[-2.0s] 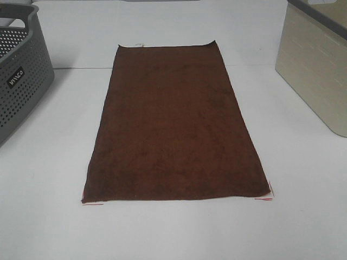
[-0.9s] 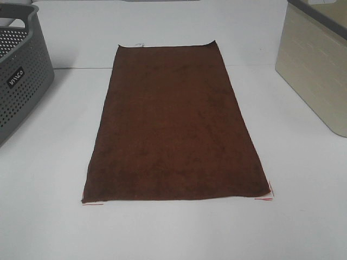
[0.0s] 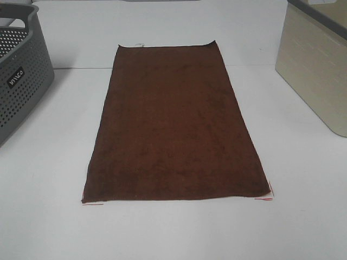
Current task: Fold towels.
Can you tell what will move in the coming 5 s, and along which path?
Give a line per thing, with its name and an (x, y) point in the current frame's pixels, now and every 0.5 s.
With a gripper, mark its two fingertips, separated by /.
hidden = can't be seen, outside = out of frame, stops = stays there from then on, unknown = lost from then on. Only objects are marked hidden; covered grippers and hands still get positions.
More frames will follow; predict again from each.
left gripper: outside outside outside outside outside outside (31, 151)/(10, 170) (67, 162)/(46, 178) (98, 172)/(78, 184) (99, 171)/(87, 180) (100, 170)/(96, 176)
right gripper: outside outside outside outside outside outside (292, 176)/(333, 190) (269, 172)/(305, 187) (249, 169)/(279, 184) (248, 171)/(266, 181) (247, 173)/(253, 179)

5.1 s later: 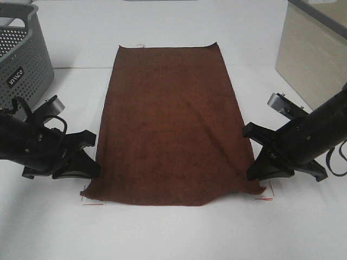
brown towel: (172, 132) (173, 168) (171, 178) (171, 148) (172, 123) (172, 115) (172, 111) (172, 106) stops
left gripper: (100, 170)/(98, 175) (73, 220)/(71, 227) (60, 255)/(57, 259) (85, 164)/(83, 170) (106, 99)/(104, 103) (116, 74)/(114, 79) (120, 67)/(119, 74) (124, 59)/(124, 69) (120, 80)/(109, 92) (116, 103)/(92, 116) (117, 111)/(91, 124)
right gripper: (247, 174)/(250, 178) (270, 221)/(273, 227) (278, 250)/(281, 257) (254, 153)/(256, 159) (237, 92)/(240, 96) (230, 73)/(237, 77) (224, 67)/(239, 73) (219, 62)/(242, 69) (219, 74)/(245, 82) (220, 87)/(248, 98) (222, 98)/(252, 109)

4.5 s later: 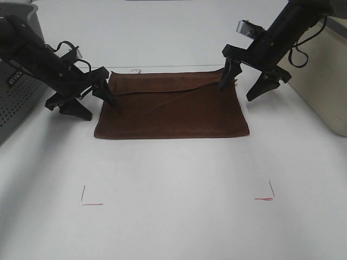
brown towel: (172, 106) (172, 106) (172, 106) (172, 107) (170, 114) (169, 134) (169, 129) (168, 115) stops
left gripper: (116, 105)/(91, 118) (117, 112)/(90, 124) (118, 118)/(92, 129) (116, 122)/(100, 128) (104, 136)/(101, 139) (89, 155)/(86, 158) (93, 131)/(90, 134) (103, 97)/(101, 100) (109, 99)/(95, 107) (116, 103)/(87, 116) (118, 106)/(92, 115)
right gripper: (220, 88)/(248, 99) (223, 98)/(252, 110) (222, 109)/(251, 119) (221, 119)/(240, 123) (234, 133)/(238, 133) (246, 157)/(249, 158) (244, 134)/(247, 135) (233, 97)/(236, 99) (224, 94)/(239, 101) (216, 92)/(247, 105) (215, 92)/(247, 105)

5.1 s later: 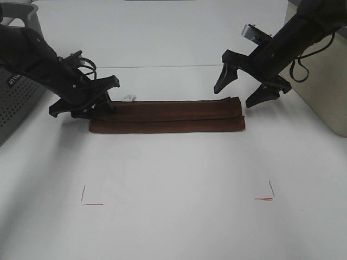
brown towel: (168, 116) (163, 118) (151, 113) (156, 112) (162, 115) (162, 115) (162, 115) (164, 116) stops
left gripper: (114, 111)/(100, 115) (105, 115)/(102, 118) (112, 85)/(108, 88) (152, 78)/(142, 83) (179, 62)/(161, 75) (144, 33)/(125, 50) (135, 36)/(115, 50) (134, 41)/(113, 54) (107, 38)/(81, 44) outside outside
right gripper: (215, 92)/(247, 105) (215, 92)/(247, 106) (215, 87)/(248, 103) (220, 68)/(254, 86) (218, 55)/(252, 75) (162, 59)/(194, 83) (137, 84)/(164, 107) (156, 94)/(188, 107) (187, 78)/(226, 84) (237, 48)/(287, 51) outside

